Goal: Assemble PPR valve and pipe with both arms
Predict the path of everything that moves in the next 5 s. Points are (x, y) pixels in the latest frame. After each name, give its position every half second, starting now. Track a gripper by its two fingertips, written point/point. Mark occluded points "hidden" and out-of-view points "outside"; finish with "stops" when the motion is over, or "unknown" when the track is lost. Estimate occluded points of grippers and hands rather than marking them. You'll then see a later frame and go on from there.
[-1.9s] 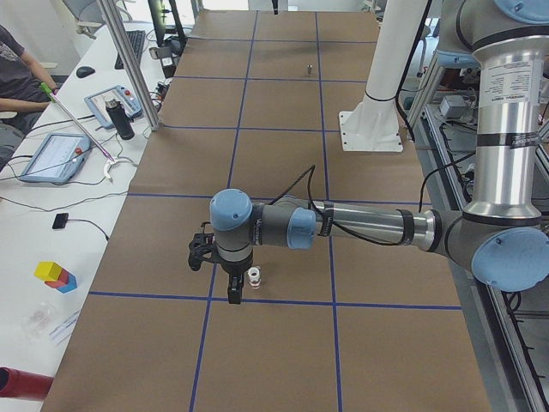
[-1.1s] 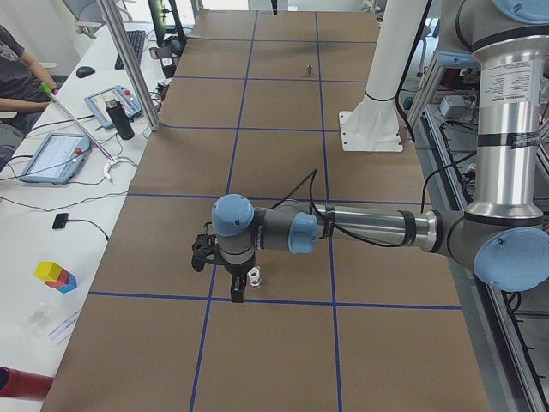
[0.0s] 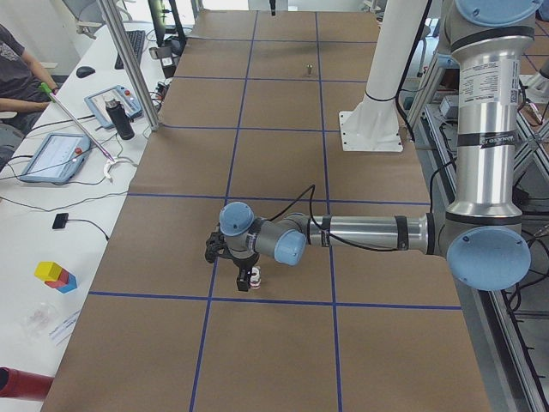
white PPR valve: (255, 277) (255, 277) (255, 277) (255, 277) (255, 257) (255, 236) (261, 191) (268, 140) (266, 114) (264, 116) (262, 118)
robot's left gripper: (247, 286)/(253, 260) (250, 289)/(256, 264) (251, 287)/(256, 266) (252, 284)/(256, 268) (256, 275)/(258, 265) (253, 251)/(255, 241) (260, 196)/(260, 187) (274, 132)/(272, 125) (268, 111)/(266, 106) (264, 113)/(263, 108) (263, 115)/(262, 110)

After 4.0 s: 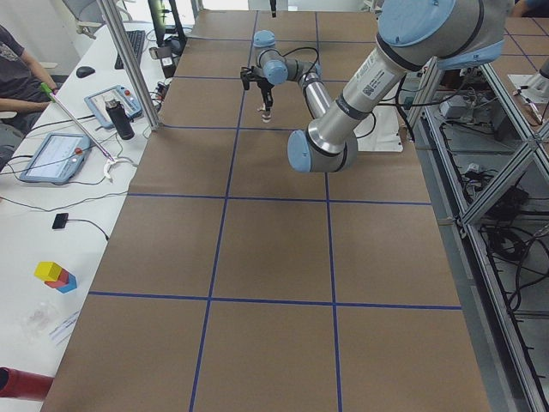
robot's left gripper: (268, 111)/(267, 106) (264, 113)/(263, 108) (263, 115)/(262, 110) (263, 116)/(262, 112) (263, 118)/(262, 113) (264, 119)/(262, 112) (264, 115)/(261, 105) (271, 128)/(269, 114) (272, 145)/(271, 130) (270, 154)/(268, 139) (270, 155)/(268, 140)
robot's right gripper: (275, 16)/(275, 9) (276, 17)/(275, 10) (276, 17)/(276, 10) (276, 17)/(276, 11) (276, 17)/(276, 11) (276, 17)/(276, 11) (277, 21)/(276, 14) (277, 40)/(277, 34) (294, 56)/(293, 50) (304, 65)/(303, 58) (308, 68)/(308, 61)

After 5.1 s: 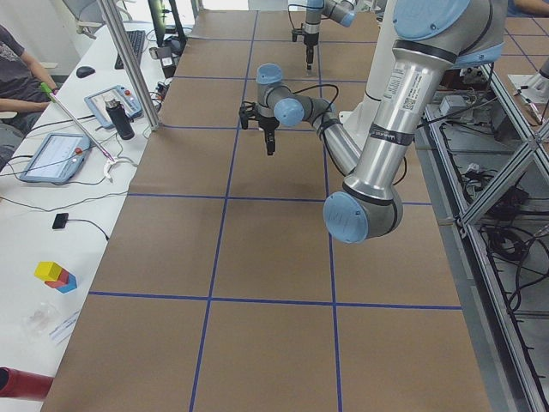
small metal pipe fitting: (310, 69) (310, 69) (310, 69) (306, 70) (293, 75) (281, 81) (273, 90) (265, 99) (261, 103) stops
robot's left gripper: (270, 155)/(268, 140) (270, 157)/(268, 142) (270, 157)/(268, 142) (270, 156)/(268, 142) (265, 161)/(265, 146) (254, 186)/(258, 170) (255, 202)/(261, 184) stops
robot's right gripper: (309, 69)/(308, 62) (311, 71)/(310, 64) (311, 70)/(310, 66) (310, 69)/(309, 66) (297, 69)/(297, 67) (279, 82)/(280, 79) (264, 100)/(266, 96) (261, 104)/(263, 100) stops

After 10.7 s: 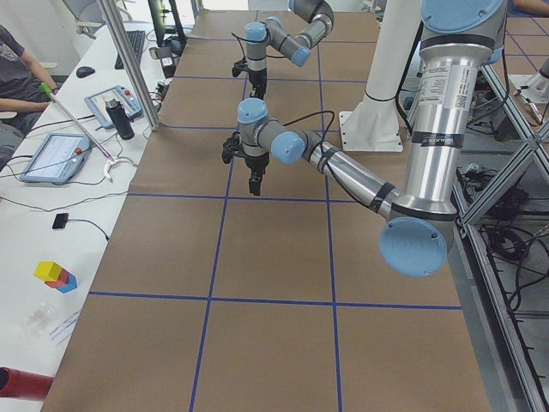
robot's left gripper: (257, 195)/(263, 175) (257, 194)/(263, 174) (257, 194)/(262, 174) (256, 207)/(262, 186) (250, 249)/(260, 225) (246, 281)/(258, 253) (248, 289)/(259, 260) stops
robot's right gripper: (258, 109)/(261, 105) (257, 110)/(262, 102) (260, 102)/(266, 93) (265, 74)/(270, 65) (270, 42)/(271, 33) (277, 21)/(278, 15) (279, 13)/(279, 7) stops

